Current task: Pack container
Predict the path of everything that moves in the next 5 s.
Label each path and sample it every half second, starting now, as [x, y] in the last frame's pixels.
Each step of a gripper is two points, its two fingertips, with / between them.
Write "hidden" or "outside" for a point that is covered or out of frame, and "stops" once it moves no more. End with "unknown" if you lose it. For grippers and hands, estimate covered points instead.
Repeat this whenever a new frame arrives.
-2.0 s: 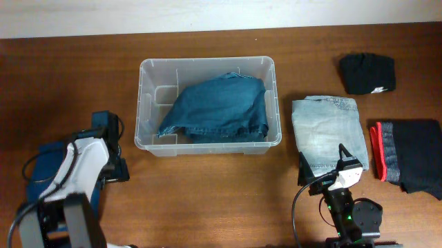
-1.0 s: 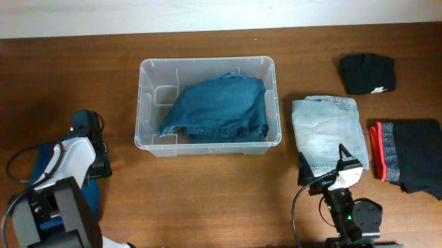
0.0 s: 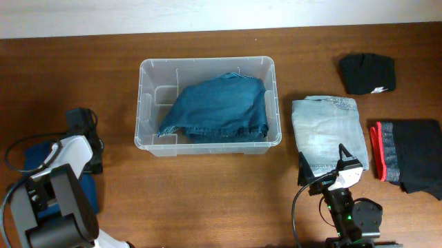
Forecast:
dark blue folded garment: [59, 183] [58, 183] [60, 181] [78, 115] [93, 68] [134, 78] [153, 92] [164, 103] [172, 110] [175, 109] [178, 109]
robot's left gripper: [59, 171]/[87, 171] [69, 172]/[80, 171] [74, 168]/[78, 168] [77, 105]/[80, 103] [72, 49]/[77, 48] [124, 71]/[130, 71] [150, 90]/[155, 90] [162, 96]/[189, 103] [166, 75]/[202, 85] [176, 100]/[176, 100] [191, 112]/[191, 112]

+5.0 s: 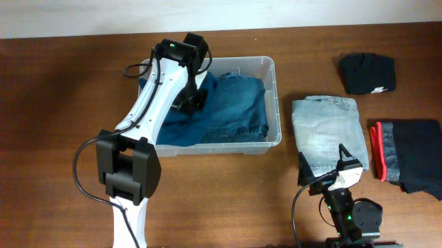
dark blue folded garment: [178, 109] [183, 109] [183, 109] [181, 109] [178, 109] [178, 108] [178, 108] [181, 101] stops
robot's left gripper: [191, 112]/[191, 112] [204, 106]/[204, 106] [212, 94]/[212, 94] [212, 98]/[212, 98] [199, 93]/[199, 93] [196, 82]/[196, 82] [195, 97]/[195, 97] [201, 92]/[201, 92] [190, 102]/[190, 102] [191, 117]/[191, 117] [195, 123]/[195, 123]

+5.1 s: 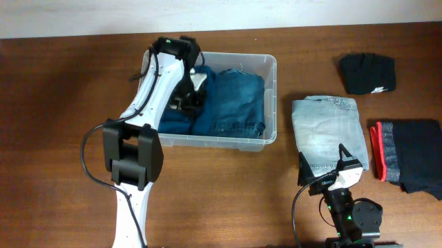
robot's left gripper: [197, 114]/[197, 114] [202, 70]/[202, 70] [202, 79]/[202, 79] [199, 74]/[202, 75] [151, 63]/[173, 67] [120, 76]/[142, 79] [128, 76]/[149, 79] [132, 84]/[152, 88] [134, 88]/[150, 90] [142, 91]/[143, 91] [141, 94]/[143, 94]

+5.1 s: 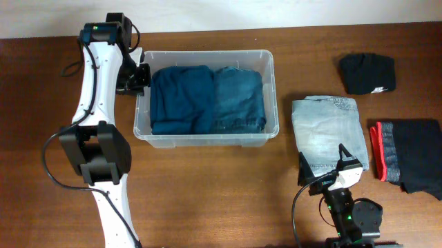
medium blue folded jeans: [220, 102] [222, 93] [221, 94] [219, 98] stops
robot's left gripper: [141, 94]/[143, 94] [141, 94]/[144, 94] [141, 94]/[144, 94] [140, 94]/[143, 94] [140, 95]/[142, 95] [137, 96]/[145, 96] [125, 83]/[145, 82] [89, 66]/[121, 63] [63, 71]/[102, 69] [58, 98]/[99, 97] [86, 117]/[126, 118]

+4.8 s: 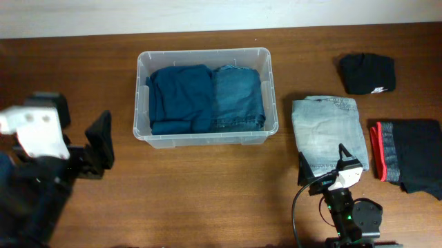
robot's left gripper: [68, 113]/[108, 115] [88, 128]/[130, 124] [61, 136]/[102, 125] [47, 146]/[87, 129] stops
robot's right gripper: [301, 153]/[335, 147] [301, 153]/[335, 147] [301, 153]/[335, 147] [297, 154]/[325, 147] [315, 155]/[346, 156] [334, 156]/[372, 168] [338, 143]/[371, 165] [357, 135]/[387, 157] [358, 116]/[389, 128] [338, 126]/[362, 133] [334, 130]/[356, 137]

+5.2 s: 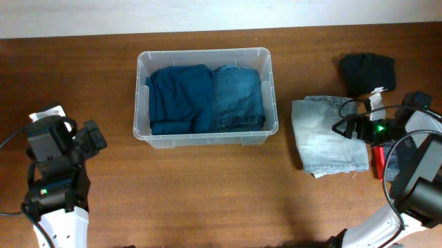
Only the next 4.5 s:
light blue folded jeans: [329, 135] [321, 135] [317, 135] [313, 134] [311, 126] [336, 89] [293, 67] [250, 66] [230, 70] [218, 72]
robot's right gripper: [333, 128]/[353, 135] [328, 126]/[344, 135] [327, 131]/[339, 136] [331, 135]/[333, 135] [332, 119]/[333, 119] [359, 76]/[359, 76] [311, 57]/[311, 57] [254, 47]/[255, 47] [228, 58]/[228, 58] [222, 62]/[222, 62]

